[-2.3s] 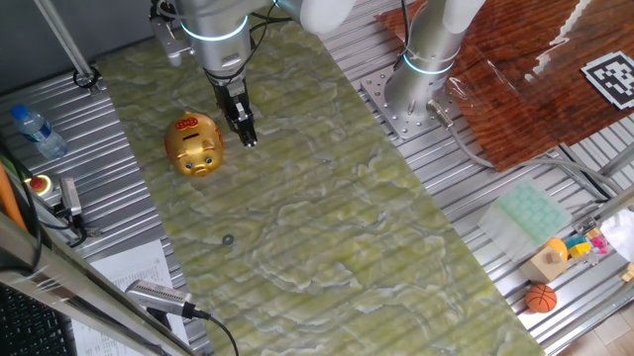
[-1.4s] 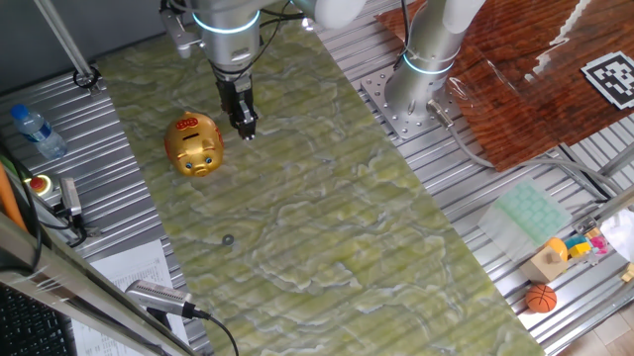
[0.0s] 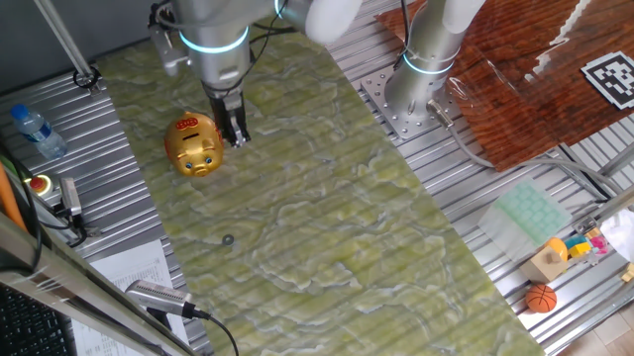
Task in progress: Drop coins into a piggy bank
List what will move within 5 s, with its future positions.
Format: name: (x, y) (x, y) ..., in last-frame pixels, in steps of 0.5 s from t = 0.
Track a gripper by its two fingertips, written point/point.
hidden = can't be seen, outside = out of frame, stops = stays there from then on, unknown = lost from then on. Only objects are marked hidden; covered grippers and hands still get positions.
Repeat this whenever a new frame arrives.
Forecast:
gripper: (234, 147)/(234, 147) (229, 169)/(229, 169) (229, 193)/(229, 193) (224, 213)/(224, 213) (222, 225)/(222, 225) stops

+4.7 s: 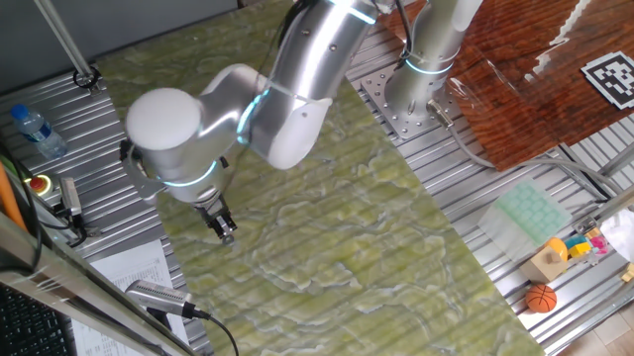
gripper: (222, 226)/(222, 226) (222, 228)/(222, 228) (227, 232)/(222, 225) (229, 239)/(219, 223) (227, 241)/(218, 227) (226, 242)/(218, 229) (226, 244)/(218, 230) (229, 246)/(221, 232) stops

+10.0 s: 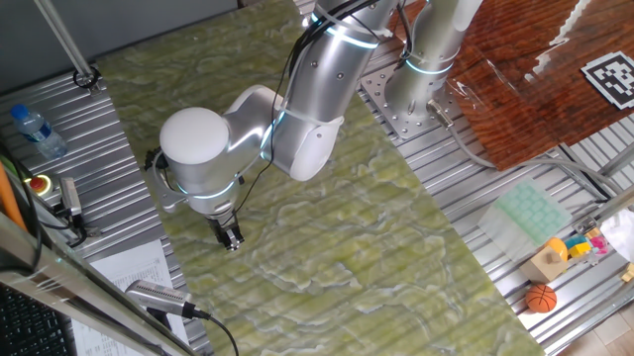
small silver coin: (233, 243) (232, 242) (231, 241) (227, 231) (217, 208) (209, 180) (206, 152) (206, 134) (201, 127) stops
gripper: (232, 246)/(225, 234) (230, 239)/(225, 231) (229, 240)/(225, 232) (225, 228)/(220, 220) (212, 200)/(206, 193) (203, 172)/(197, 165) (201, 149)/(194, 143) (200, 135)/(191, 131) (193, 131)/(184, 127) stops

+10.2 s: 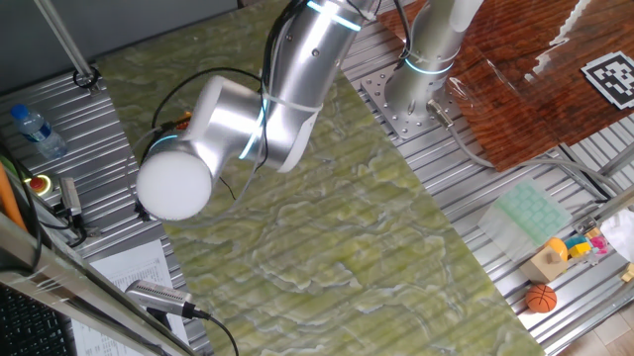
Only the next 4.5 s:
gripper: (190, 132)/(180, 135) (190, 132)/(180, 134) (190, 132)/(180, 135) (190, 132)/(180, 135) (189, 133)/(180, 136) (189, 134)/(179, 136) (190, 135)/(175, 140) (192, 132)/(176, 137) (198, 128)/(183, 130) (195, 126)/(195, 126)

